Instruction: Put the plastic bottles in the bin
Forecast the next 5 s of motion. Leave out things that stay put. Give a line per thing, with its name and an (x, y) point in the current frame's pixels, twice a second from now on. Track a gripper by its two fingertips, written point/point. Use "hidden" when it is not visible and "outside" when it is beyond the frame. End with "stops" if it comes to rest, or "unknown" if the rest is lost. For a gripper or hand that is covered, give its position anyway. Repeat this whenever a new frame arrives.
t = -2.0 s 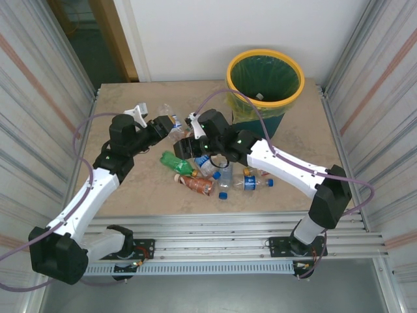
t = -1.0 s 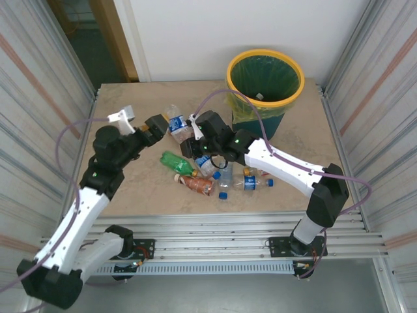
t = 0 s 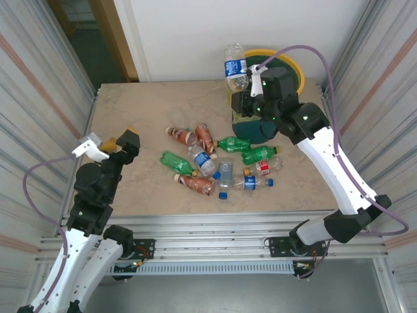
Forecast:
clear bottle with blue label: (237, 72) (261, 58) (261, 65) (255, 72) hidden hidden hidden hidden hidden hidden hidden
robot's left gripper: (115, 137)/(132, 128) (118, 137)/(135, 128) (119, 137)/(136, 128) (121, 137)/(139, 127) (129, 132)/(147, 123) (147, 131)/(165, 122) (161, 152)/(180, 142) (179, 182)/(197, 171) (184, 186)/(200, 175) (187, 191)/(202, 181) (185, 195)/(195, 186)
robot's right gripper: (235, 97)/(242, 96) (258, 82)/(265, 82) (256, 83)/(262, 84) (251, 92)/(260, 93) (250, 87)/(267, 88) (263, 83)/(288, 83) (274, 115)/(300, 118) (281, 120)/(307, 125) (280, 122)/(307, 127) stops

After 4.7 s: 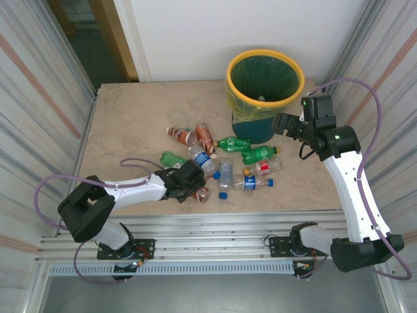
brown bottle with cream cap: (193, 188) (187, 175) (182, 162) (176, 149) (195, 140) (203, 139) (205, 137) (213, 129) (226, 115) (258, 83) (262, 79)
robot's left gripper: (187, 192)/(201, 182) (181, 194)/(190, 186) (166, 178)/(176, 171) (177, 153)/(188, 154) (196, 141)/(206, 148) (203, 140)/(213, 148) (198, 136)/(216, 150) (187, 135)/(207, 151) (174, 139)/(195, 156) (169, 140)/(190, 155) (169, 141)/(190, 155)
robot's right gripper: (280, 123)/(307, 129) (280, 121)/(307, 127) (273, 119)/(298, 124) (250, 117)/(270, 117) (207, 127)/(221, 121) (192, 130)/(203, 124) (194, 129)/(200, 125) (201, 125)/(208, 122) (217, 100)/(224, 98) (256, 66)/(265, 65) (285, 42)/(293, 43)

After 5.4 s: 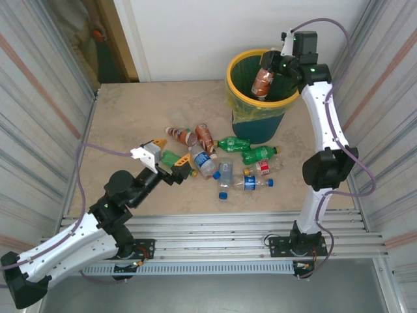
brown bottle with cream cap: (265, 76) (250, 82) hidden hidden hidden hidden hidden hidden hidden hidden hidden
green bottle with yellow cap: (178, 164) (178, 164) (178, 164) (178, 164) (178, 164) (177, 166) (174, 171) (171, 177) (169, 166) (166, 159) (164, 156)
robot's left gripper: (167, 141)/(189, 155) (165, 142)/(188, 154) (159, 142)/(183, 149) (144, 153)/(166, 146) (153, 164)/(172, 154) (162, 167)/(180, 156) (164, 171)/(178, 162) (163, 172)/(174, 164) (161, 157)/(170, 149) (159, 149)/(167, 141) (157, 148)/(165, 139)
robot's right gripper: (264, 60)/(271, 61) (245, 73)/(257, 75) (246, 67)/(264, 70) (258, 73)/(284, 75) (267, 108)/(294, 109) (269, 109)/(296, 111) (268, 109)/(295, 112) (261, 110)/(287, 112) (230, 123)/(252, 119) (182, 159)/(199, 146) (165, 166)/(179, 155)

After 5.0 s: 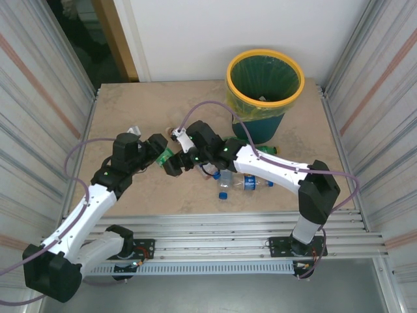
green bottle with yellow cap: (164, 156) (164, 156) (165, 154) (181, 138) (216, 100) (252, 68) (261, 70) hidden hidden hidden (259, 99)
robot's left gripper: (157, 148)/(165, 139) (158, 148)/(166, 140) (154, 150)/(167, 137) (137, 145)/(151, 137) (123, 151)/(138, 142) (125, 151)/(141, 141) (126, 151)/(142, 142) (126, 152)/(142, 142) (127, 152)/(143, 142) (128, 153)/(144, 143) (127, 157)/(142, 145)
robot's right gripper: (165, 166)/(179, 155) (158, 163)/(167, 156) (159, 161)/(167, 155) (171, 147)/(181, 142) (204, 104)/(216, 99) (247, 66)/(261, 65) (254, 70)/(266, 70) (249, 84)/(263, 84) (250, 72)/(269, 72) (213, 103)/(237, 93) (193, 151)/(214, 137)

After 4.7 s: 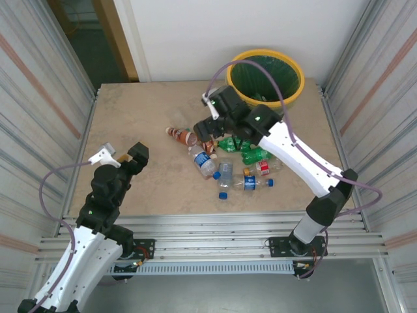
clear bottle with blue label: (204, 162) (204, 162) (204, 162) (204, 162) (204, 161) (205, 150) (224, 119) (255, 79) (270, 70) (276, 71) (275, 78)
robot's right gripper: (201, 128)/(225, 115) (192, 158)/(212, 144) (193, 166)/(209, 154) (196, 167)/(210, 157) (199, 165)/(209, 159) (198, 154)/(208, 148) (216, 117)/(228, 113) (250, 76)/(263, 74) (268, 60)/(281, 60) (269, 72)/(281, 71) (269, 79)/(281, 78)

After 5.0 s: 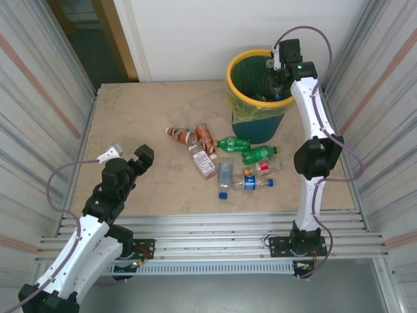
clear bottle with blue label: (275, 78) (268, 93) (269, 93) hidden (269, 93) stops
brown bottle with cream cap: (182, 136) (182, 136) (182, 136) (182, 136) (182, 136) (182, 136) (182, 136) (182, 136) (180, 136) (175, 140) (170, 145)
robot's left gripper: (132, 161)/(147, 148) (132, 161)/(147, 148) (131, 160)/(147, 147) (131, 160)/(147, 147) (133, 161)/(149, 148) (147, 158)/(164, 145) (164, 146)/(180, 133) (170, 141)/(187, 128) (172, 143)/(189, 131) (170, 150)/(186, 138) (168, 155)/(181, 144)
robot's right gripper: (269, 79)/(281, 78) (265, 81)/(284, 79) (261, 69)/(283, 65) (254, 81)/(282, 75) (259, 112)/(287, 108) (271, 138)/(297, 140) (274, 144)/(300, 148) stops

